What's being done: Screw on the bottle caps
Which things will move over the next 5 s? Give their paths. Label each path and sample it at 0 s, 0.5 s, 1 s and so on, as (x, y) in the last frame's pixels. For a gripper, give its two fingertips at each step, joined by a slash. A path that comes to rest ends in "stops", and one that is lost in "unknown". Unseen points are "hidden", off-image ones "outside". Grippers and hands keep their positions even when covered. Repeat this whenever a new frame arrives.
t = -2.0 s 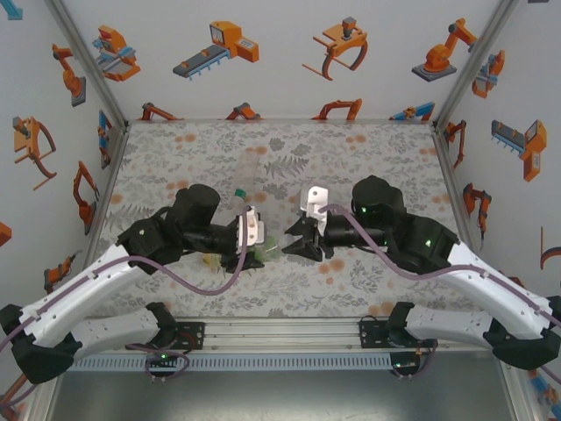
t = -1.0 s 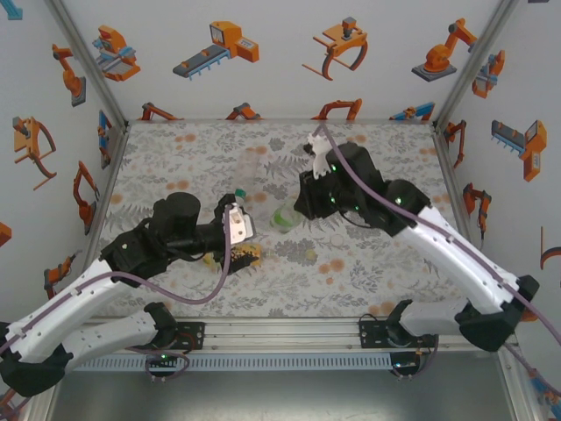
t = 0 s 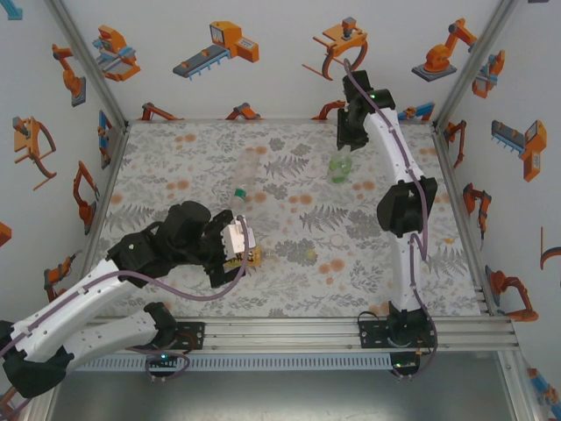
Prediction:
yellow-label bottle: (237, 256) (237, 256) (237, 256) (237, 256) (237, 256) (237, 253) (239, 251) (242, 232) (241, 212) (233, 209) (224, 211)
robot's left gripper: (243, 232)/(251, 267) (241, 233)/(249, 267) (241, 232)/(249, 266) (236, 233)/(243, 263) (238, 235)/(244, 263) (237, 235)/(243, 259) (241, 240)/(244, 255) (242, 228)/(248, 243) (237, 207)/(246, 222) (217, 208)/(229, 222) (214, 212)/(226, 226)
robot's right gripper: (342, 134)/(352, 135) (343, 135)/(354, 136) (342, 131)/(356, 132) (348, 125)/(365, 126) (351, 148)/(369, 150) (356, 171)/(374, 174) (355, 182)/(373, 185) (344, 195)/(361, 197) (318, 219)/(334, 220) (305, 231)/(320, 232) (302, 236)/(316, 237)

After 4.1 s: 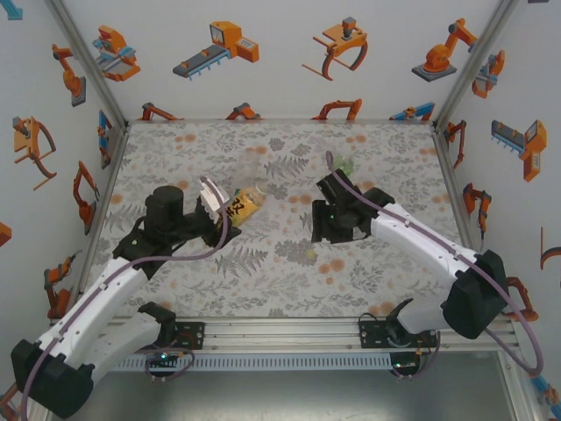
yellow-label bottle: (241, 208) (231, 210) (222, 211) stops
yellow bottle cap: (310, 254) (310, 254) (310, 254) (310, 254) (308, 254) (297, 255) (297, 255) (298, 259) (302, 269) stops
robot's left gripper: (233, 206)/(244, 221) (215, 210)/(228, 224) (214, 212)/(226, 226) (214, 212)/(226, 226) (215, 211)/(227, 226) (216, 211)/(228, 225) (213, 208)/(225, 223) stops
robot's right gripper: (314, 224)/(330, 225) (304, 232)/(319, 234) (301, 237)/(315, 238) (301, 238)/(315, 239) (302, 240)/(311, 241) (290, 237)/(295, 238) (288, 237)/(296, 240) (295, 239)/(301, 240) (296, 238)/(302, 239) (295, 240)/(307, 240) (293, 249)/(305, 249)

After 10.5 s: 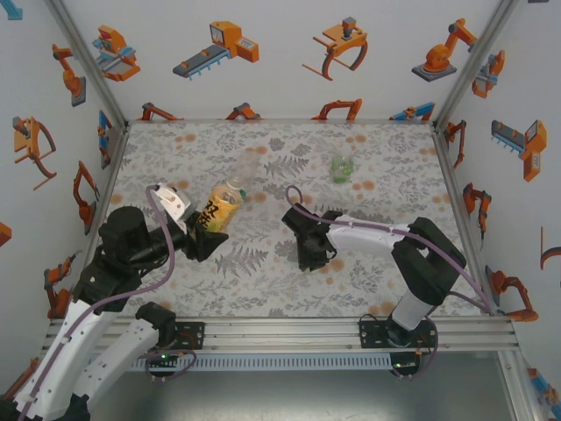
yellow-label bottle: (220, 209) (219, 209) (218, 209) (218, 209) (216, 209) (215, 209) (217, 211) (229, 223) (245, 236) (254, 242) (255, 246)
yellow bottle cap: (307, 269) (294, 260) (286, 251) (288, 250) (288, 250) (289, 252) (291, 249) (298, 234) (300, 222) (295, 232) (290, 238)
robot's left gripper: (212, 209)/(225, 223) (211, 209)/(224, 223) (210, 208)/(223, 223) (210, 208)/(223, 223) (209, 209)/(222, 223) (208, 209)/(221, 224) (208, 210)/(221, 225) (223, 218)/(233, 234) (242, 229)/(247, 249) (250, 235)/(253, 257) (251, 240)/(252, 261)
robot's right gripper: (302, 255)/(310, 255) (291, 247)/(296, 247) (287, 233)/(294, 236) (289, 226)/(300, 229) (281, 235)/(293, 234) (281, 238)/(292, 236) (283, 239)/(292, 237) (284, 218)/(294, 215) (293, 211)/(299, 201) (291, 233)/(291, 218) (285, 238)/(284, 223)

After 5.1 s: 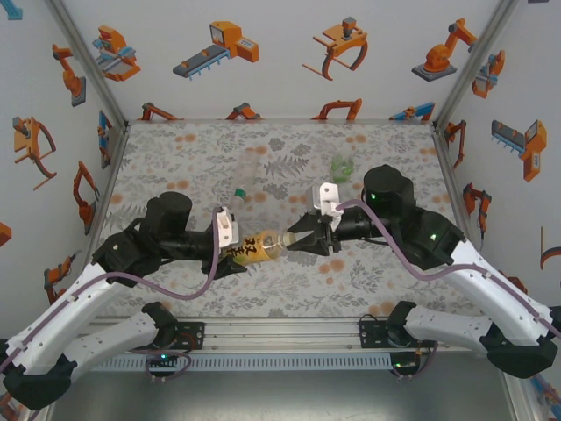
yellow bottle cap: (288, 239) (288, 241) (287, 243) (287, 246) (285, 242) (287, 240) (288, 238) (288, 238) (286, 238) (284, 236) (278, 232)
robot's right gripper: (284, 239)/(284, 224) (283, 245)/(282, 230) (282, 252)/(280, 236) (283, 236)/(286, 225) (288, 221)/(294, 228) (290, 212)/(303, 222) (288, 213)/(302, 198) (284, 248)/(282, 221) (279, 244)/(278, 224) (276, 234)/(278, 221) (278, 208)/(286, 212)

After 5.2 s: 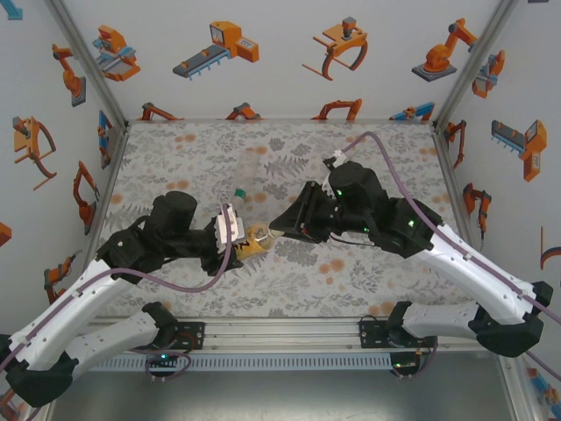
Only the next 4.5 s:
yellow-label bottle: (249, 243) (251, 246) (259, 254) (260, 258) (260, 258) (260, 256) (259, 252) (261, 246) (264, 246) (266, 249)
yellow bottle cap: (276, 231) (280, 235) (288, 249) (291, 253) (290, 253) (289, 251) (289, 248) (293, 242) (297, 243) (300, 246)
robot's left gripper: (247, 237)/(250, 257) (253, 238)/(254, 259) (256, 249)/(255, 270) (258, 253)/(256, 274) (258, 253)/(256, 274) (258, 252)/(256, 273) (252, 244)/(253, 265) (253, 239)/(255, 260) (259, 238)/(260, 260) (261, 242)/(261, 264)
robot's right gripper: (280, 208)/(287, 214) (278, 205)/(292, 199) (288, 249)/(286, 222) (287, 263)/(284, 242) (287, 260)/(284, 242) (286, 252)/(286, 237) (292, 224)/(298, 229) (302, 222)/(307, 229) (302, 217)/(315, 209) (294, 259)/(293, 233)

